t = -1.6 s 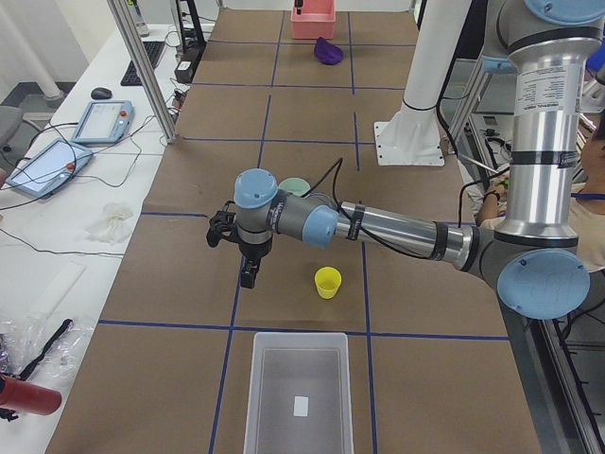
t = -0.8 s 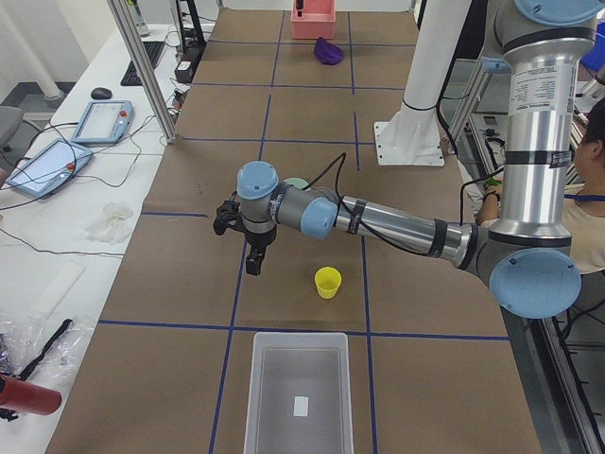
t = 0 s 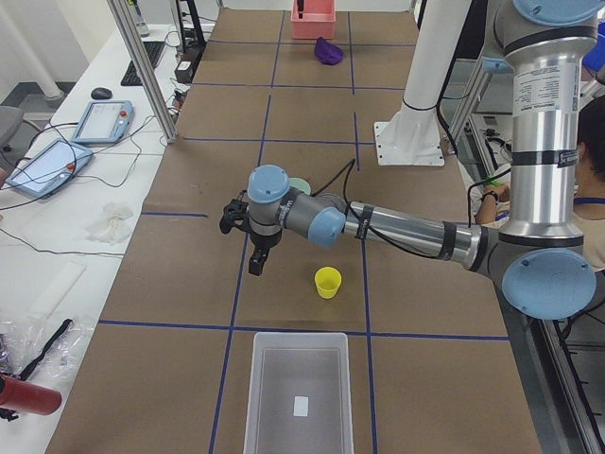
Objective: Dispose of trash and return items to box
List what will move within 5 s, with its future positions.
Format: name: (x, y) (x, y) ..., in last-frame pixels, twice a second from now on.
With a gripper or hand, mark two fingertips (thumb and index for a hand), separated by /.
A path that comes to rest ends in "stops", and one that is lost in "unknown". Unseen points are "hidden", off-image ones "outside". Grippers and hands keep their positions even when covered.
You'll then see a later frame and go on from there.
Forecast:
yellow cup: (328, 282) (328, 282) (328, 282) (328, 282) (328, 282) (328, 281) (327, 277) (324, 275) (310, 292) (295, 332) (288, 363)
robot's left gripper: (258, 272)/(270, 245) (299, 290)/(305, 261) (313, 299)/(317, 271) (318, 304)/(322, 277) (324, 306)/(327, 279) (328, 310)/(331, 286) (327, 301)/(329, 294) (322, 280)/(322, 279) (303, 306)/(303, 304) (270, 365)/(271, 363) (281, 381)/(281, 379)

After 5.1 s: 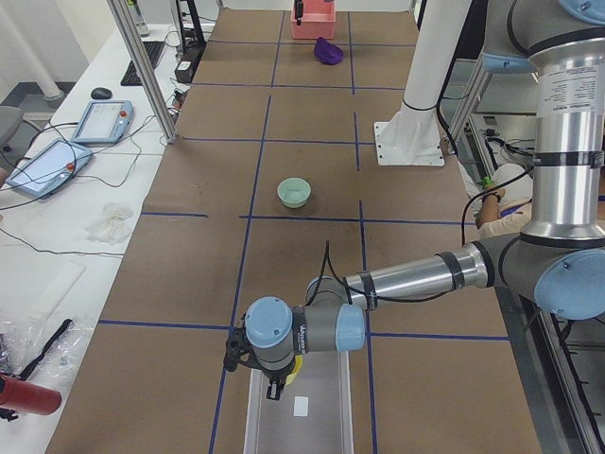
purple cloth: (328, 52) (328, 52) (328, 52) (328, 52) (328, 52) (328, 52) (328, 52) (328, 52) (328, 52) (325, 50) (317, 41)
robot's left gripper: (282, 381)/(282, 380) (293, 375)/(293, 373) (297, 379)/(297, 377) (293, 382)/(296, 370) (271, 349)/(276, 332) (246, 290)/(252, 271) (237, 264)/(242, 245) (237, 257)/(241, 238) (236, 251)/(241, 232) (248, 225)/(251, 207) (271, 200)/(272, 183)
robot's right gripper: (299, 27)/(297, 22) (299, 28)/(297, 22) (300, 29)/(298, 23) (300, 29)/(298, 23) (299, 36)/(298, 30) (308, 46)/(307, 39) (323, 42)/(323, 35) (320, 45)/(322, 37) (321, 47)/(323, 41) (321, 45)/(321, 44) (315, 31)/(315, 31)

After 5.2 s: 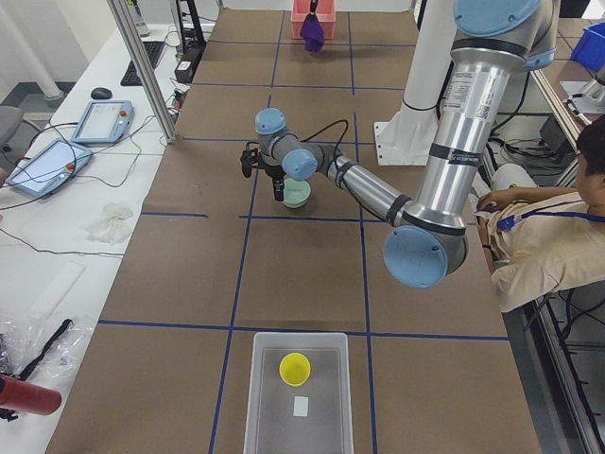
pale green bowl: (294, 192) (294, 192) (294, 192) (285, 184) (275, 173) (264, 169) (257, 237) (255, 302) (280, 355) (305, 407) (319, 437)
purple cloth: (312, 33) (312, 19) (313, 5) (314, 6) (315, 9) (316, 13) (315, 16) stops
human hand on the left: outside outside outside outside outside outside outside (498, 204)/(488, 195) (499, 200)/(492, 192) (501, 195)/(495, 189) (502, 193)/(497, 187)
human hand on the right: outside outside outside outside outside outside outside (498, 195)/(491, 191) (502, 192)/(496, 188) (507, 188)/(501, 184) (509, 186)/(503, 182)
robot's left gripper: (280, 201)/(280, 185) (292, 209)/(291, 193) (297, 211)/(297, 197) (298, 208)/(298, 202) (290, 194)/(290, 193) (264, 179)/(264, 178) (245, 223)/(245, 223) (242, 326)/(242, 325) (277, 414)/(277, 413) (307, 446)/(307, 445) outside
robot's right gripper: (312, 22)/(312, 22) outside outside outside outside outside (313, 4)/outside outside (297, 3)/outside stops

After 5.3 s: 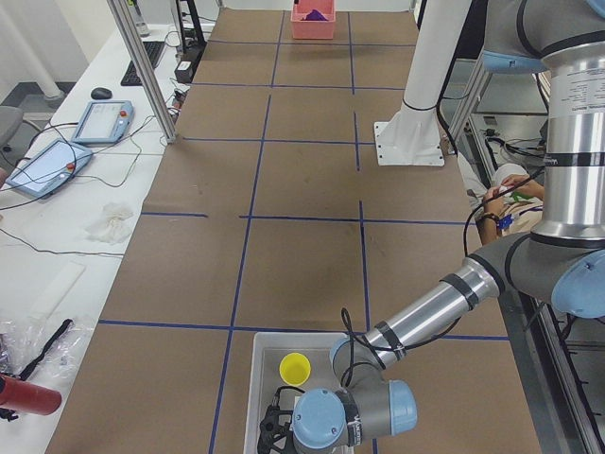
robot's left gripper: outside (279, 450)/(286, 422) (245, 333)/(252, 310) (261, 248)/(267, 229) (276, 267)/(284, 246) (276, 282)/(286, 253) (265, 292)/(274, 261) (267, 305)/(274, 272) (269, 306)/(276, 273) stops
robot's right gripper: (296, 6)/outside (297, 6)/outside (297, 7)/(296, 0) (298, 10)/(296, 3) (299, 17)/(297, 10) (300, 21)/(298, 13) (302, 22)/(300, 14) (304, 22)/(303, 14) (305, 21)/(304, 14) (304, 20)/(303, 13) (305, 11)/(305, 4)

